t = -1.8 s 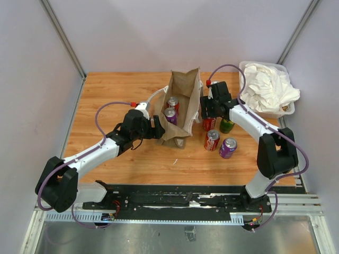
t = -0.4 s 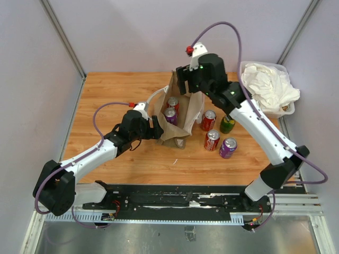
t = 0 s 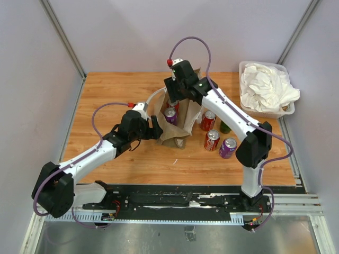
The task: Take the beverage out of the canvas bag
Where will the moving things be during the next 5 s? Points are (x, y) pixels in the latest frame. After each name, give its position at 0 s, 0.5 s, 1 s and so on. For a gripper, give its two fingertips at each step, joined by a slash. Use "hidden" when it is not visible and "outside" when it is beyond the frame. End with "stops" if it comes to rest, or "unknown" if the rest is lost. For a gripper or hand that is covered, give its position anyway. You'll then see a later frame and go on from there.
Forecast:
robot's right gripper: (171, 97)/(183, 93) (163, 102)/(180, 98) (163, 106)/(180, 102) (166, 105)/(181, 103) (167, 105)/(179, 103) (170, 112)/(182, 109) (170, 111)/(182, 107) (169, 110)/(180, 106) (169, 90)/(180, 86) (192, 98)/(206, 91) (197, 140)/(210, 133)

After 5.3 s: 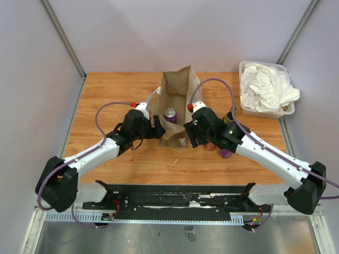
tan canvas bag: (177, 107) (179, 106) (176, 106) (176, 106) (176, 106) (175, 105) (173, 104) stops
red cola can: hidden (194, 137) (194, 134) (196, 135) (200, 138) stops
robot's left gripper: (151, 130)/(164, 130) (150, 130)/(164, 130) (149, 129)/(163, 129) (148, 129)/(162, 130) (148, 130)/(163, 130) (148, 130)/(163, 130) (148, 130)/(163, 131) (146, 130)/(161, 131) (146, 130)/(161, 130) (145, 123)/(161, 122) (146, 125)/(161, 123)
robot's right gripper: (192, 139)/(205, 133) (188, 138)/(201, 133) (189, 135)/(202, 131) (191, 136)/(203, 132) (194, 140)/(208, 135) (193, 134)/(210, 128) (198, 93)/(217, 88) (173, 99)/(187, 92) (170, 115)/(187, 106) (166, 122)/(181, 113) (164, 124)/(179, 114)

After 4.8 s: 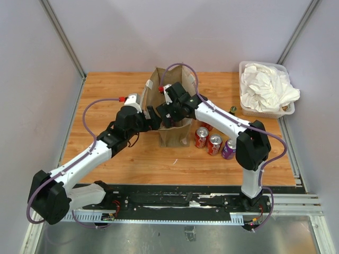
tan canvas bag: (170, 104) (170, 105) (171, 105) (172, 105) (173, 105) (170, 104) (168, 104) (164, 105) (153, 99) (154, 97) (157, 97)
purple soda can: hidden (169, 119) (169, 118) (167, 112) (170, 97) hidden hidden (189, 128) (171, 122) (178, 126) (186, 123)
robot's left gripper: (144, 120)/(161, 118) (148, 125)/(161, 124) (150, 125)/(163, 124) (150, 125)/(163, 124) (151, 123)/(164, 122) (141, 120)/(155, 118) (121, 108)/(139, 104) (111, 108)/(130, 102) (109, 115)/(127, 109) (112, 121)/(130, 115) (114, 125)/(132, 119)
robot's right gripper: (165, 124)/(180, 115) (161, 123)/(175, 114) (163, 123)/(173, 117) (162, 119)/(173, 113) (165, 98)/(177, 91) (197, 108)/(211, 100) (202, 127)/(216, 119) (184, 129)/(196, 122) (163, 123)/(174, 116) (173, 130)/(184, 123) (180, 125)/(191, 119)

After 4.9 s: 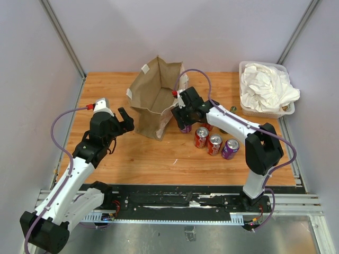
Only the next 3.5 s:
robot's left gripper: (114, 124)/(132, 118) (115, 126)/(132, 120) (116, 126)/(133, 120) (116, 126)/(133, 120) (116, 129)/(133, 123) (116, 130)/(133, 124) (111, 129)/(129, 123) (108, 130)/(126, 124)
robot's right gripper: (180, 126)/(191, 119) (186, 122)/(197, 117) (184, 124)/(197, 117) (181, 122)/(196, 114) (189, 101)/(208, 93) (242, 102)/(267, 102) (281, 112)/(303, 125) (279, 115)/(300, 128)

